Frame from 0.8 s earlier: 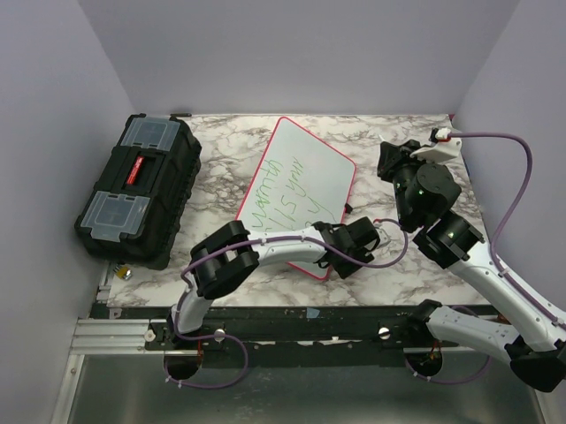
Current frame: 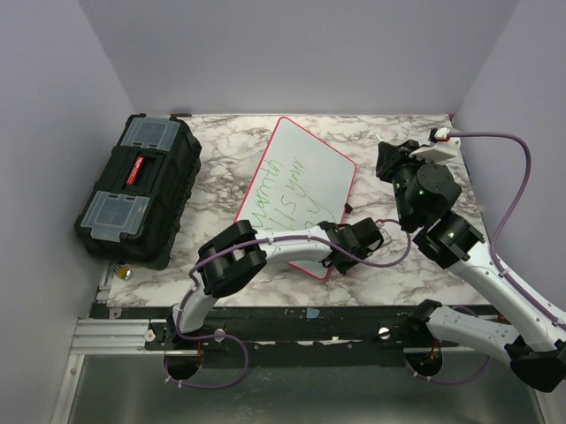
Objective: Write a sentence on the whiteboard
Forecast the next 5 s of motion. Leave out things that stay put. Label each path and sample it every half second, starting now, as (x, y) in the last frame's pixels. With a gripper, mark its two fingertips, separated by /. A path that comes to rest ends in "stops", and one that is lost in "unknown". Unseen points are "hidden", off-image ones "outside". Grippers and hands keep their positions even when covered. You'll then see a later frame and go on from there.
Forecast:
white marker pen: (385, 146) (382, 146) (380, 146) (371, 148) (351, 159) (334, 180) (322, 199) (314, 213) (312, 214) stops
green marker cap: hidden hidden (349, 255) hidden hidden (291, 200) (289, 211) (288, 218) stops
robot's left gripper: (341, 262)/(344, 267) (342, 270)/(342, 270) (351, 257)/(352, 258) (329, 239)/(329, 241) (298, 212)/(298, 213) (289, 201)/(290, 202) (288, 208)/(288, 209) (286, 220)/(286, 221) stops
robot's right gripper: (384, 142)/(386, 143) (382, 143)/(384, 144) (380, 142)/(383, 142) (366, 144)/(368, 144) (346, 153)/(348, 153) (329, 176)/(331, 175) (317, 200)/(318, 199) (311, 213)/(313, 212) stops

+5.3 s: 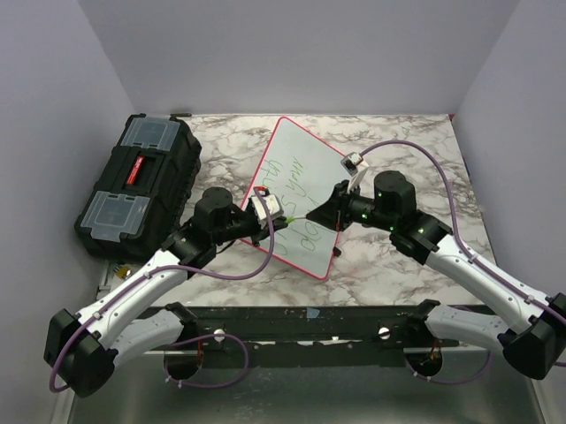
white marker pen: (309, 216) (308, 224) (308, 231) (309, 239) (309, 244) (307, 237) (335, 217) hidden hidden hidden hidden
green marker cap: (289, 220) (290, 231) (292, 238) (294, 247) (296, 257) (295, 249) (325, 220) hidden hidden hidden hidden
robot's left gripper: (287, 221)/(287, 222) (287, 232)/(287, 233) (291, 239)/(291, 241) (292, 247)/(293, 248) (296, 262)/(296, 263) (298, 243)/(298, 258) (288, 205)/(297, 241) (266, 185)/(290, 210) (247, 178)/(276, 197) stops
robot's right gripper: (308, 215)/(309, 214) (303, 224)/(304, 223) (301, 233)/(302, 232) (302, 240)/(303, 239) (298, 251)/(298, 250) (295, 238)/(296, 236) (333, 200)/(335, 200) (366, 208)/(368, 208) (371, 218)/(373, 218) (362, 223)/(375, 227) (354, 216)/(380, 225)

